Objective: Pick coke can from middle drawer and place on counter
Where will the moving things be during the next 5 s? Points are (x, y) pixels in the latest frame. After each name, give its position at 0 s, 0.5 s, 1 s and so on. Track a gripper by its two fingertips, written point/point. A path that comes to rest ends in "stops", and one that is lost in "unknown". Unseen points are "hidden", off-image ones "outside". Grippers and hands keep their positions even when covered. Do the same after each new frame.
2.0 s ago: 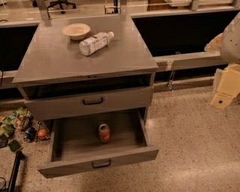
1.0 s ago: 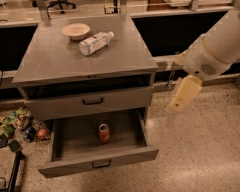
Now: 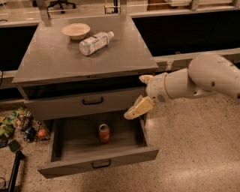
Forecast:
robot gripper with yellow fingers: (125, 116)/(140, 78) (122, 115)/(138, 79) (118, 128)/(136, 93) (114, 136)/(136, 106) (109, 144)/(131, 117) (106, 145)/(127, 119) (98, 148)/(119, 124) (94, 148)/(113, 123) (91, 147)/(111, 121) (94, 139)/(106, 125) (96, 136)/(106, 125)

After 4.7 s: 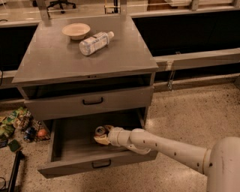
red coke can: (101, 135) (104, 134) (109, 132) (115, 127) (120, 117) (121, 111) (123, 100) (125, 87) (126, 75) (125, 66) (126, 48)
robot gripper with yellow fingers: (94, 138)/(104, 126) (97, 136)/(108, 124) (102, 133)/(113, 122) (107, 127)/(118, 116) (112, 117)/(124, 106) (113, 110)/(126, 100) (115, 100)/(128, 88) (116, 87)/(130, 74) (118, 76)/(131, 61) (117, 68)/(130, 52) (117, 50)/(129, 34)

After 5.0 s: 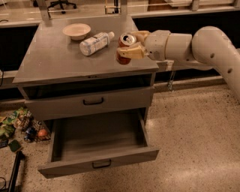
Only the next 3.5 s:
robot gripper with yellow fingers: (117, 50)/(129, 34) (117, 46)/(128, 32) (118, 46)/(128, 33) (119, 47)/(129, 34) (119, 47)/(129, 36) (118, 48)/(128, 37) (119, 54)/(135, 36) (120, 60)/(141, 35)

